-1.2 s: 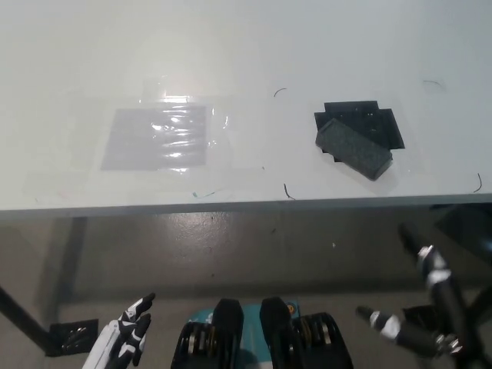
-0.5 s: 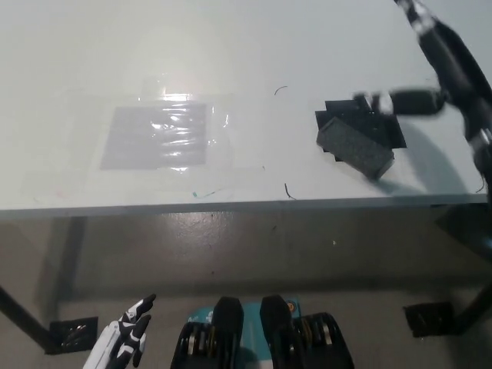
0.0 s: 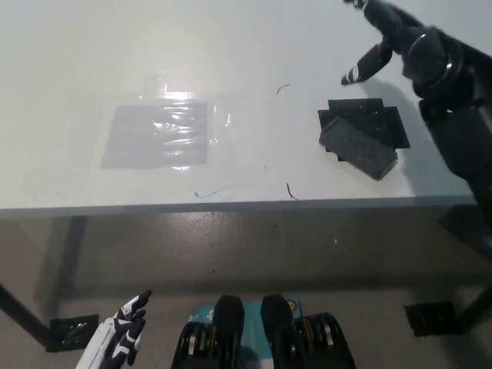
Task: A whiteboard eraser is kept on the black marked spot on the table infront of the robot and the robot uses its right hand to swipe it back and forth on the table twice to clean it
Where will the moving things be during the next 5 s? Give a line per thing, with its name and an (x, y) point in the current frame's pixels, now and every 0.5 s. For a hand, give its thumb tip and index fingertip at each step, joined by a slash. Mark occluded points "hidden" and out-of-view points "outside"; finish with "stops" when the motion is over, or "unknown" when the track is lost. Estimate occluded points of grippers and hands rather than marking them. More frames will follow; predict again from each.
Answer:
dark gray whiteboard eraser: (356, 148) (356, 148) (356, 148) (356, 148) (355, 142) (357, 124) (361, 113) (346, 118) (271, 127) (124, 138) (247, 134)
left robot hand: (143, 320)/(151, 291) (144, 320)/(151, 290) (147, 321)/(150, 289) (148, 321)/(150, 288) (149, 321)/(150, 287) (152, 321)/(151, 287) (152, 322)/(150, 287) (152, 324)/(151, 289) (154, 324)/(152, 290) stops
right robot hand: (343, 82)/(345, 1) (344, 123)/(337, 64) (344, 135)/(337, 77) (359, 161)/(353, 109) (361, 164)/(366, 118) (354, 143)/(371, 106) (357, 137)/(374, 100) (341, 145)/(357, 101) (270, 157)/(282, 107) (134, 168)/(138, 120) (249, 159)/(258, 118)

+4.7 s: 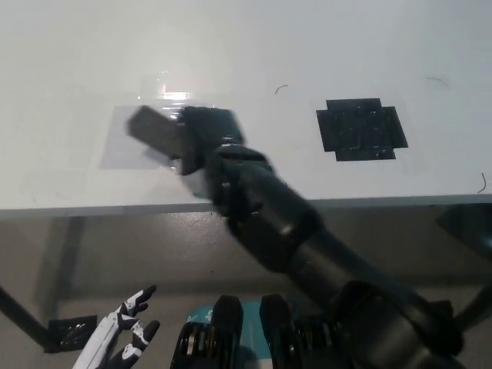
dark gray whiteboard eraser: (164, 135) (302, 133) (367, 131) hidden (490, 148) (415, 143) (353, 140) (350, 143) (351, 144) (349, 145) (344, 145)
left robot hand: (158, 322)/(155, 286) (158, 323)/(155, 286) (156, 342)/(153, 307) (157, 343)/(154, 308) (158, 342)/(154, 307) (159, 341)/(154, 305) (160, 340)/(155, 304) (159, 341)/(155, 305) (160, 338)/(155, 302) stops
right robot hand: (172, 164)/(178, 118) (300, 156)/(311, 118) (362, 157)/(380, 118) outside outside (361, 160)/(382, 122) (348, 161)/(371, 122) (355, 159)/(380, 109) (367, 96)/(416, 40) (399, 55)/(466, 0) (396, 214)/(459, 137)

